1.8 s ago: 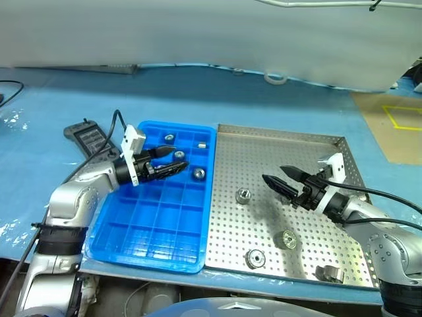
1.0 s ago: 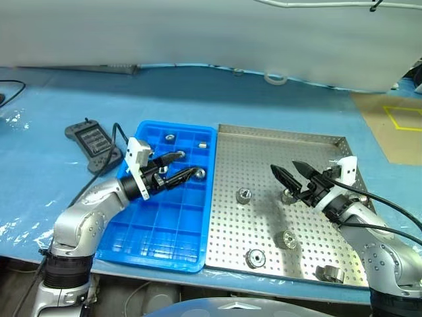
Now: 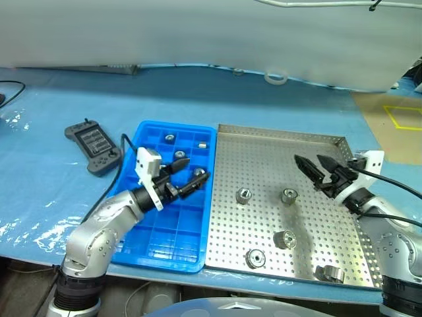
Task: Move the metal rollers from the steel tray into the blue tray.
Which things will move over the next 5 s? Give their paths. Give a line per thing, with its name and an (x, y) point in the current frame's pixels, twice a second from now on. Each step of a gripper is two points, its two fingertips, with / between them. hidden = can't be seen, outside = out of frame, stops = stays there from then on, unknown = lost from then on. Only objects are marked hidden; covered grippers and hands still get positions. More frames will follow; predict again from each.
metal roller: (243, 195) (247, 195) (245, 194) (248, 196) (250, 197) (249, 196) (246, 195) (244, 194) (245, 194) (242, 181) (200, 161)
metal roller: (289, 196) hidden (289, 195) (294, 198) (297, 199) (295, 198) (292, 197) (289, 195) (289, 195) (287, 193) (294, 197)
left gripper: (190, 159)/(210, 173) (222, 96)/(233, 122) (229, 127)/(232, 151) (224, 141)/(232, 161) (227, 139)/(238, 158) (235, 150)/(242, 169) (241, 169)/(241, 188) (247, 188)/(241, 207) (249, 190)/(244, 203) (247, 178)/(243, 190) (204, 157)/(206, 168)
right gripper: (316, 155)/(294, 155) (270, 173)/(248, 183) (306, 162)/(282, 167) (313, 152)/(290, 158) (308, 150)/(288, 158) (310, 156)/(289, 164) (313, 163)/(290, 169) (315, 170)/(291, 174) (314, 169)/(289, 173) (311, 167)/(286, 171) (281, 157)/(261, 167)

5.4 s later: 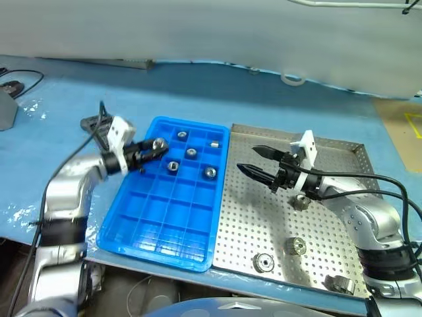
metal roller: (159, 145) (155, 163) (153, 170) (150, 177) (144, 180) (130, 189) (109, 203) (93, 215) (88, 221) (92, 218) (117, 202)
metal roller: (301, 202) (304, 204) (303, 204) (303, 205) (296, 200) (283, 192) (264, 183) (251, 179) (253, 168) (273, 137) (231, 155)
metal roller: (297, 246) (298, 248) (297, 248) (296, 248) (292, 243) (282, 235) (267, 225) (255, 218) (251, 216) (255, 216) (273, 229)
metal roller: hidden hidden hidden hidden hidden (349, 193) (326, 175) (306, 164) (298, 159) (303, 160) hidden
left gripper: (163, 139)/(169, 149) (159, 151)/(168, 163) (158, 149)/(169, 164) (156, 147)/(170, 164) (233, 156)/(241, 178) (279, 167)/(284, 191) (263, 172)/(270, 190) (257, 175)/(263, 191) (265, 164)/(270, 178) (292, 131)/(297, 145) (249, 147)/(255, 160)
right gripper: (252, 148)/(237, 164) (249, 147)/(235, 166) (252, 149)/(240, 168) (256, 151)/(244, 170) (314, 160)/(290, 172) (354, 172)/(322, 178) (362, 182)/(327, 186) (359, 190)/(323, 193) (351, 184)/(317, 188) (338, 163)/(306, 170) (303, 159)/(278, 171)

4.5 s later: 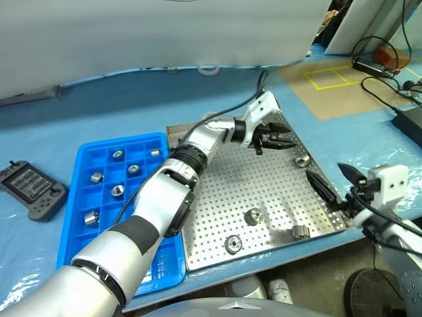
metal roller: (92, 218) (117, 202) (142, 186) (160, 173) hidden hidden (156, 174) hidden (94, 215) (65, 243) (56, 252)
metal roller: (273, 137) (231, 155) (190, 174) (162, 186) (163, 192) (165, 199) (160, 206) (154, 209) hidden hidden hidden
metal roller: (255, 216) (273, 229) (291, 241) (305, 251) (303, 251) (302, 250) (297, 246) (281, 234) (256, 220) (234, 212) (227, 209)
metal roller: (303, 160) hidden hidden hidden hidden hidden hidden hidden (308, 167) (274, 152) (263, 147)
left gripper: (292, 131)/(297, 145) (249, 147)/(255, 160) (207, 162)/(214, 175) (177, 174)/(185, 186) (184, 165)/(195, 180) (191, 157)/(204, 175) (221, 150)/(229, 171) (262, 171)/(260, 195) (278, 187)/(269, 212) (264, 175)/(256, 199) (244, 185)/(238, 208)
right gripper: (338, 163)/(306, 170) (303, 159)/(278, 171) (267, 154)/(251, 172) (239, 151)/(228, 173) (243, 148)/(231, 170) (248, 146)/(235, 167) (278, 147)/(259, 165) (329, 170)/(299, 182) (358, 195)/(319, 202) (360, 205)/(320, 210) (364, 194)/(322, 198)

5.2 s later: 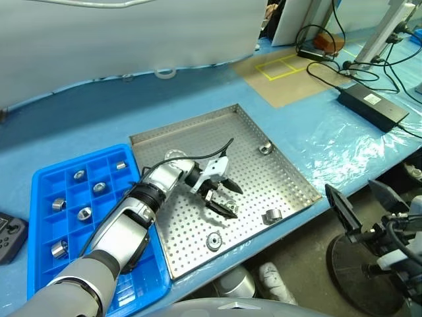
metal roller: (59, 249) (61, 248) (65, 244) (65, 244) (65, 244) (68, 239) (106, 205) (159, 177) (164, 172) (159, 172) (158, 173)
metal roller: hidden hidden hidden hidden hidden hidden (134, 225) (170, 206) (172, 201) (168, 201) (166, 203)
metal roller: (230, 209) (231, 209) (233, 213) (231, 212) (230, 209) (231, 165) (185, 160) (152, 187) (139, 205) (135, 206) (138, 211)
metal roller: (266, 148) (267, 148) (272, 150) (272, 150) (272, 150) (276, 151) hidden (400, 234) (391, 231) (386, 230) (384, 228)
left gripper: (243, 193)/(238, 217) (235, 196)/(231, 221) (241, 203)/(237, 230) (242, 206)/(240, 226) (245, 205)/(244, 221) (245, 159)/(247, 172) (200, 150)/(203, 164) (166, 175)/(171, 190) (151, 192)/(157, 205) (146, 191)/(156, 203) (164, 180)/(183, 200)
right gripper: (369, 180)/(326, 184) (368, 178)/(326, 180) (350, 182)/(311, 183) (352, 183)/(312, 184) (353, 183)/(313, 185) (337, 153)/(300, 158) (278, 137)/(257, 153) (226, 139)/(216, 163) (216, 146)/(207, 171) (214, 147)/(206, 172) (230, 146)/(218, 169)

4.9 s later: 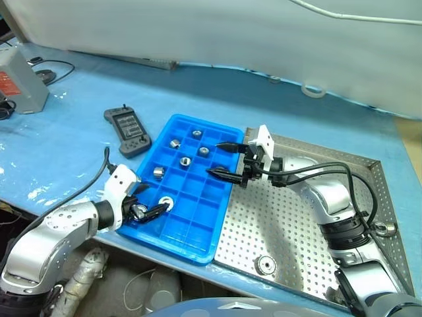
metal roller: (166, 203) hidden hidden hidden (153, 213) stops
metal roller: (384, 229) (381, 222) (378, 215) (364, 204) (364, 203) (365, 204) (365, 203) (365, 203) (364, 203) stops
left gripper: (150, 185)/(169, 205) (218, 162)/(237, 182) (286, 139)/(304, 160) (249, 142)/(260, 165) (231, 145)/(240, 168) (228, 146)/(237, 168) (234, 147)/(244, 170) (236, 148)/(246, 172) (234, 149)/(245, 172) stops
right gripper: (215, 145)/(206, 170) (290, 149)/(269, 165) (366, 152)/(332, 160) (372, 173)/(339, 178) (368, 191)/(337, 191) (368, 194)/(339, 193) (372, 199)/(345, 198) (379, 192)/(353, 187) (376, 189)/(348, 185) (367, 196)/(340, 193) (364, 199)/(344, 197)

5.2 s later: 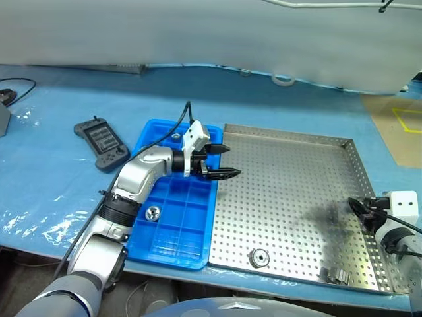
metal roller: (153, 213) (153, 213) (154, 213) (153, 213) (153, 213) (153, 213) (152, 213) (152, 213) (158, 211) (165, 207) (165, 206)
metal roller: (359, 205) (354, 205) (353, 204) (355, 204) (356, 204) (355, 204) (350, 201) (335, 180) (283, 172) (231, 171) (210, 174)
left gripper: (231, 149)/(241, 172) (228, 152)/(237, 174) (223, 155)/(231, 176) (222, 155)/(230, 176) (225, 146)/(233, 169) (226, 147)/(233, 169) (224, 144)/(233, 166) (226, 148)/(235, 170) (198, 147)/(208, 169) (163, 146)/(175, 167) (154, 145)/(168, 163)
right gripper: (363, 199)/(348, 197) (357, 193)/(342, 193) (355, 187)/(335, 186) (368, 200)/(339, 195) (366, 205)/(335, 201) (361, 200)/(332, 196) (355, 199)/(338, 199) (338, 180)/(323, 179) (283, 169)/(272, 175) (228, 166)/(224, 178) (206, 168)/(203, 181)

